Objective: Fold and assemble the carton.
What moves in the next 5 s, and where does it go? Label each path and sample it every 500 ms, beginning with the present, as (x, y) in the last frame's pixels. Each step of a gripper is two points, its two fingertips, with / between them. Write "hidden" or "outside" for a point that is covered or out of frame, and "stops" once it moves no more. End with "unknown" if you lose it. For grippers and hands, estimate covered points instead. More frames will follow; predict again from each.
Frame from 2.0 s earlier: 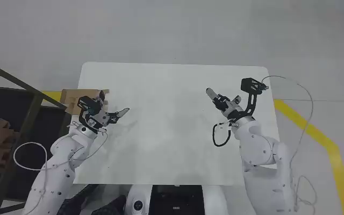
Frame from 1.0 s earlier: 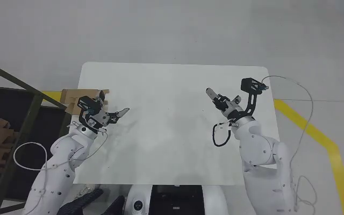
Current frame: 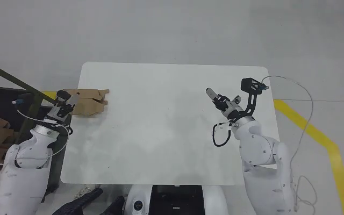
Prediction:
brown cardboard carton: (84, 101) (84, 101) (84, 101) (84, 101) (84, 101) (85, 101) (78, 91) (71, 79) (96, 77) (139, 90) (155, 97)
robot's left gripper: (66, 92)/(79, 94) (46, 102)/(41, 94) (49, 104)/(40, 93) (49, 120)/(30, 104) (69, 113)/(54, 96) (73, 106)/(61, 91) (63, 88)/(63, 88) (51, 72)/(51, 72) (75, 62)/(75, 62) (129, 73)/(128, 73) (142, 77)/(142, 77)

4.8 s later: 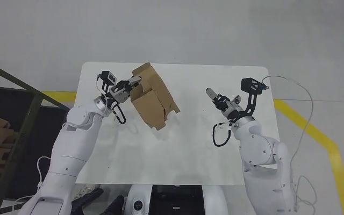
brown cardboard carton: (154, 96) (157, 99) (160, 102) (165, 107) (169, 110) (174, 105) (177, 103) (175, 105) (174, 107) (172, 105) (169, 105)
robot's left gripper: (141, 77)/(141, 77) (142, 78)/(141, 78) (150, 79)/(150, 78) (166, 87)/(166, 87) (169, 89)/(169, 89) (164, 93)/(152, 72) (161, 105)/(150, 83) (168, 105)/(164, 97) (165, 101)/(160, 94) (165, 99)/(165, 99) (162, 91)/(162, 91)
robot's right gripper: (206, 90)/(231, 98) (206, 90)/(231, 98) (188, 107)/(201, 110) (182, 114)/(188, 115) (178, 114)/(179, 115) (182, 110)/(182, 110) (191, 103)/(191, 103) (184, 108)/(184, 108) (183, 112)/(183, 112) (183, 111)/(183, 111) (192, 99)/(194, 109)

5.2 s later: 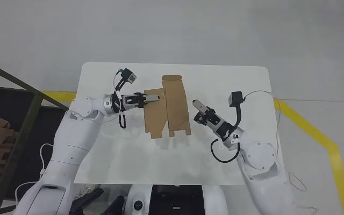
brown cardboard carton: (167, 107) (162, 123) (163, 127) (168, 117) (177, 106) (184, 105) (187, 107) (186, 105) (178, 101) (161, 108) (160, 115)
robot's left gripper: (160, 97)/(160, 97) (159, 109)/(159, 109) (161, 113)/(161, 113) (151, 88)/(143, 86) (139, 90)/(134, 83) (154, 100)/(153, 91) (162, 101)/(161, 90) (166, 95)/(166, 93) (159, 86)/(159, 86) (147, 91)/(147, 91) (147, 98)/(147, 97)
robot's right gripper: (194, 101)/(195, 111) (192, 107)/(186, 115) (177, 113)/(176, 116) (176, 109)/(176, 109) (185, 97)/(185, 97) (193, 100)/(193, 100) (194, 105)/(194, 105) (194, 104)/(194, 104) (198, 99)/(199, 107) (200, 109)/(196, 114) (188, 115)/(183, 117)

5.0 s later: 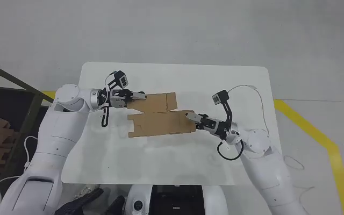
brown cardboard carton: (160, 115) (161, 115) (162, 113) (164, 113) (167, 114) (166, 117) (165, 117) (164, 117) (165, 115) (167, 114) (167, 113)
robot's left gripper: (147, 98)/(147, 97) (148, 97)/(148, 97) (148, 97)/(145, 87) (140, 95)/(126, 72) (145, 99)/(132, 75) (147, 95)/(133, 70) (148, 95)/(136, 71) (151, 101)/(143, 79) (152, 99)/(150, 89) (151, 100)/(150, 93) (149, 100)/(149, 93)
robot's right gripper: (188, 115)/(183, 117) (179, 119)/(178, 120) (178, 117)/(178, 117) (180, 119)/(180, 119) (182, 120)/(182, 120) (180, 123)/(180, 123) (179, 123)/(179, 123) (179, 122)/(179, 122) stops

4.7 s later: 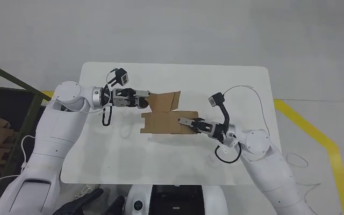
brown cardboard carton: (168, 113) (167, 113) (166, 112) (166, 112) (165, 111) (165, 110) (164, 110) (164, 111) (163, 107) (167, 101) (159, 105)
robot's right gripper: (178, 120)/(178, 120) (178, 118)/(178, 118) (179, 117)/(179, 117) (179, 117)/(179, 117) (179, 116)/(179, 116) (178, 116)/(178, 116) (178, 116)/(178, 116) (177, 116)/(177, 116) (179, 113)/(179, 114) (202, 97)/(199, 103) (189, 96)/(184, 101)

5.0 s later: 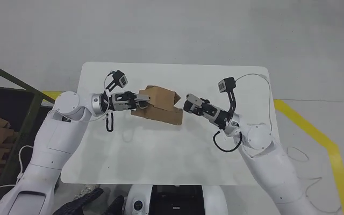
brown cardboard carton: (159, 105) (158, 107) (160, 109) (164, 110) (165, 113) (164, 116) (163, 119) (160, 122) (157, 125) (161, 121) (166, 116)
robot's left gripper: (151, 98)/(151, 98) (151, 98)/(151, 98) (153, 100)/(153, 100) (152, 102)/(152, 102) (148, 105)/(137, 88) (150, 103)/(133, 82) (156, 104)/(141, 84) (149, 103)/(136, 84) (150, 102)/(137, 83) (148, 102)/(134, 84) (149, 106)/(135, 87)
robot's right gripper: (189, 96)/(184, 101) (180, 99)/(176, 105) (177, 101)/(173, 106) (171, 104)/(170, 104) (170, 106)/(170, 107) (168, 111)/(168, 111) (164, 112)/(164, 112) (166, 112)/(166, 113) (158, 120)/(158, 120) (171, 110)/(171, 110) (173, 108)/(173, 108)

